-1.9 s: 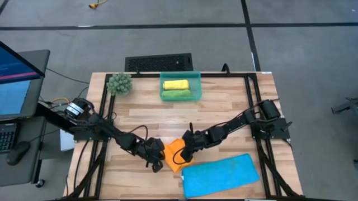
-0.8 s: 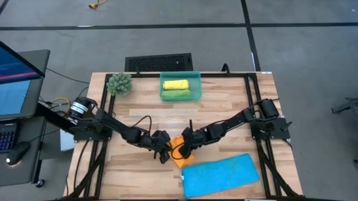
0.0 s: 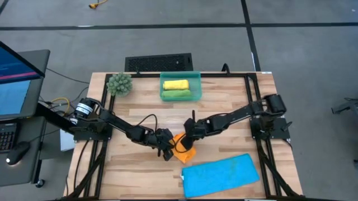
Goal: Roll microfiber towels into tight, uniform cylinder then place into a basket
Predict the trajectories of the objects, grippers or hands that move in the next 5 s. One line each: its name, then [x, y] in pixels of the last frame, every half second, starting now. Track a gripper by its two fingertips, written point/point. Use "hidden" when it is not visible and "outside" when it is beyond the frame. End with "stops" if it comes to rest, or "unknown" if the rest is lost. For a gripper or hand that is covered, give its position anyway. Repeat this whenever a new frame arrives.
orange microfiber towel: [182, 148] [182, 147] [182, 147] [182, 147] [182, 147] [182, 147] [181, 147] [181, 146] [185, 141] stops
robot's left gripper: [174, 147]/[174, 147] [175, 147]/[175, 147] [177, 147]/[177, 147] [177, 147]/[177, 147] [178, 145]/[178, 145] [177, 144]/[177, 144] [177, 143]/[177, 143] [175, 141]/[175, 141] stops
robot's right gripper: [185, 137]/[185, 137] [184, 150]/[185, 150] [184, 155]/[184, 155] [185, 156]/[185, 155] [186, 156]/[186, 156] [185, 156]/[185, 155] [185, 159]/[186, 157] [183, 158]/[185, 154] [200, 153]/[201, 148] [197, 155]/[198, 148] [193, 153]/[192, 144]

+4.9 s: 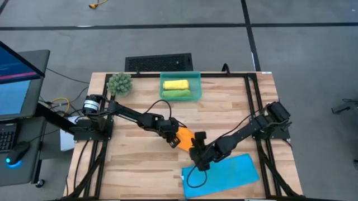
orange microfiber towel: [186, 140] [186, 140] [186, 140] [185, 139] [183, 141] [181, 142] [179, 142] [178, 143] [177, 143] [177, 144] [176, 146]
robot's left gripper: [175, 138]/[175, 138] [175, 138]/[175, 138] [175, 138]/[175, 138] [175, 138]/[175, 138] [171, 134]/[171, 134] [169, 132]/[169, 132] [167, 145]/[167, 145] [167, 145]/[167, 145] [165, 146]/[165, 146] [163, 147]/[163, 147] [167, 144]/[167, 144]
robot's right gripper: [193, 154]/[193, 145] [193, 154]/[193, 145] [192, 155]/[192, 147] [191, 151]/[192, 147] [190, 152]/[190, 151] [185, 157]/[186, 156] [182, 155]/[183, 155] [176, 150]/[177, 150] [174, 152]/[175, 151] [178, 153]/[178, 152] [182, 159]/[182, 158]

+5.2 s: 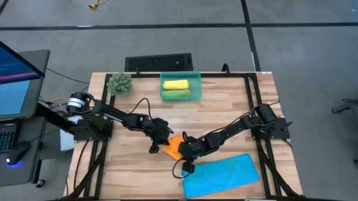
orange microfiber towel: [176, 147] [176, 148] [177, 146] [178, 143] [179, 139] [178, 142] [178, 142] [177, 140] [175, 140] [174, 144] [177, 141]
robot's left gripper: [169, 145]/[169, 145] [169, 146]/[169, 146] [168, 145]/[168, 145] [169, 140]/[169, 140] [170, 142]/[170, 142] [171, 145]/[171, 145] [172, 145]/[172, 145] [171, 146]/[171, 146] [170, 147]/[170, 147] [167, 144]/[167, 144] [161, 136]/[161, 136]
robot's right gripper: [182, 158]/[182, 157] [183, 159]/[183, 157] [184, 158]/[185, 152] [191, 148]/[193, 141] [192, 146]/[193, 140] [186, 149]/[185, 142] [183, 153]/[182, 146] [184, 149]/[183, 142] [180, 144]/[179, 142] [181, 148]/[181, 148] [179, 147]/[179, 146]

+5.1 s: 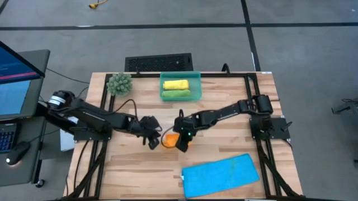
robot's left gripper: [161, 136]/[161, 136] [167, 140]/[167, 140] [170, 138]/[170, 138] [172, 131]/[172, 131] [173, 131]/[173, 131] [174, 133]/[174, 133] [173, 134]/[173, 134] [173, 134]/[173, 134] [173, 134]/[173, 134] [176, 135]/[176, 135] [178, 133]/[178, 133]
robot's right gripper: [178, 145]/[178, 145] [178, 137]/[178, 137] [177, 134]/[177, 134] [177, 134]/[177, 134] [176, 133]/[178, 133] [175, 133]/[179, 131] [183, 128]/[187, 125] [180, 144]/[181, 139] [180, 139]/[183, 137] stops

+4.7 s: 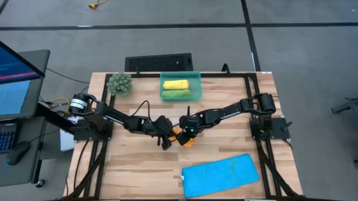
robot's right gripper: [183, 141]/[186, 139] [182, 141]/[184, 139] [185, 140]/[187, 137] [198, 144]/[200, 141] [214, 153]/[215, 152] [201, 149]/[203, 149] [188, 150]/[193, 152] [191, 146]/[196, 150] [192, 136]/[195, 141] [189, 139]/[193, 144] [186, 140]/[190, 145]

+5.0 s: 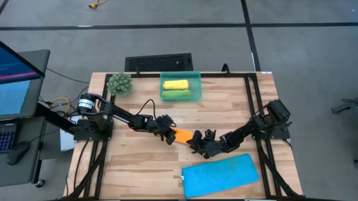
robot's right gripper: [186, 140]/[190, 145] [188, 136]/[191, 141] [187, 133]/[191, 138] [186, 134]/[191, 137] [192, 138]/[197, 141] [187, 140]/[190, 145] [181, 137]/[184, 142] [182, 136]/[186, 141] [182, 127]/[186, 131] [179, 130]/[181, 131] [179, 129]/[180, 129]

